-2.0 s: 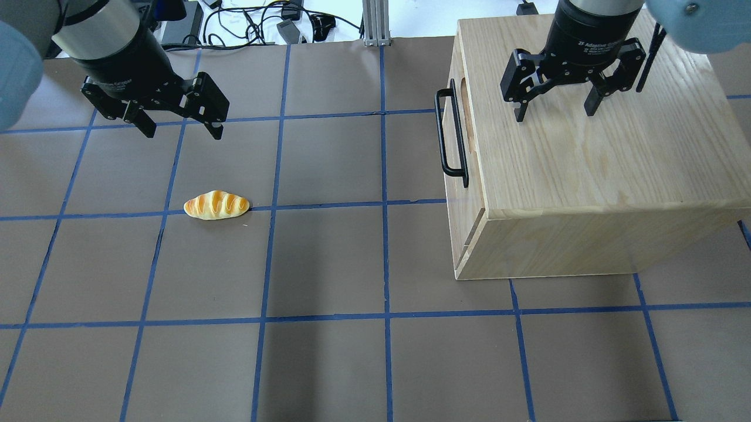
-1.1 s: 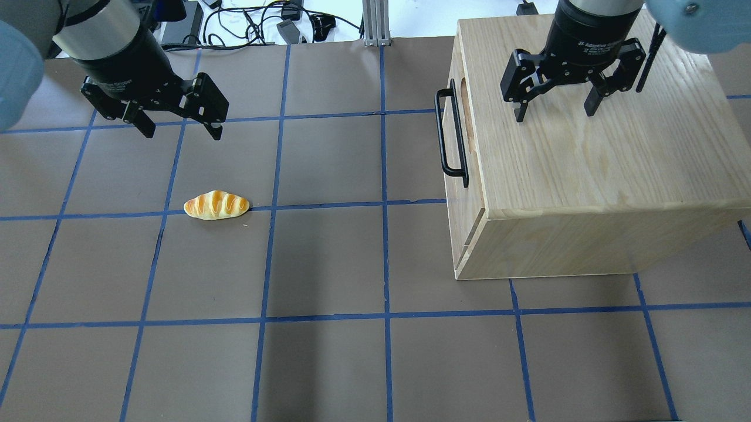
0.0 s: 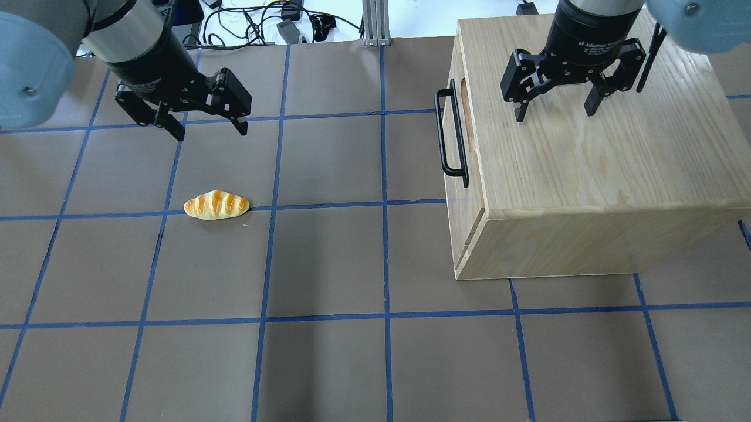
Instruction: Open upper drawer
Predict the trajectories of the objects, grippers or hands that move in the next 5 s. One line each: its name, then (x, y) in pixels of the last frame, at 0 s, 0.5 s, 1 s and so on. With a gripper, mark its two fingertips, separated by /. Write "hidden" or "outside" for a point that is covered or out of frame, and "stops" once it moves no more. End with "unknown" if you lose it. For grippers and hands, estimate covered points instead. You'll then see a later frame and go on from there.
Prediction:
wooden upper drawer with black handle: (556, 138) (556, 138) (556, 138) (556, 138) (556, 138) (556, 138) (556, 138) (551, 139) (541, 139) (531, 140) (520, 140)
robot's left gripper: (187, 136)/(245, 130) (291, 127)/(340, 107) (371, 127)/(417, 100) (396, 141)/(442, 115) (402, 146)/(447, 122) (403, 149)/(448, 126) (403, 151)/(447, 128) (396, 152)/(441, 132) (389, 153)/(434, 136) (378, 152)/(424, 137) (366, 149)/(412, 133)

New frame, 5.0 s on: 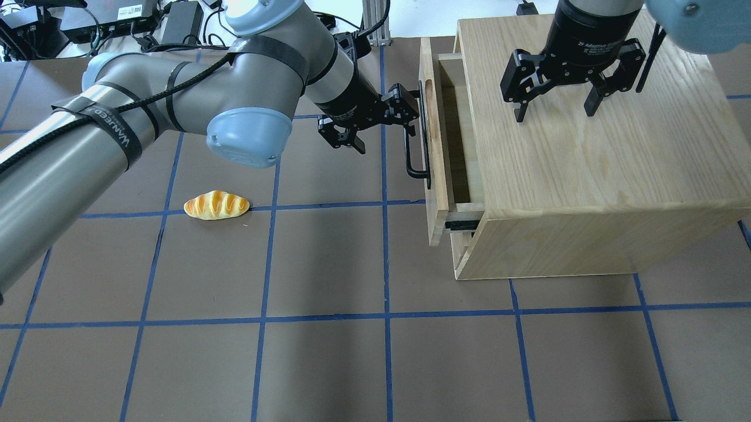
wooden upper drawer with black handle: (519, 140) (504, 141) (490, 141) (475, 142) (464, 142) (453, 143) (445, 143) stops
robot's left gripper: (364, 149)/(410, 133) (346, 146)/(392, 131) (336, 154)/(382, 141) (320, 151)/(365, 139) (311, 150)/(355, 138) (299, 150)/(344, 139) (275, 148)/(320, 137) (220, 147)/(270, 139) (165, 138)/(226, 135) (151, 132)/(214, 130) (148, 125)/(211, 123)

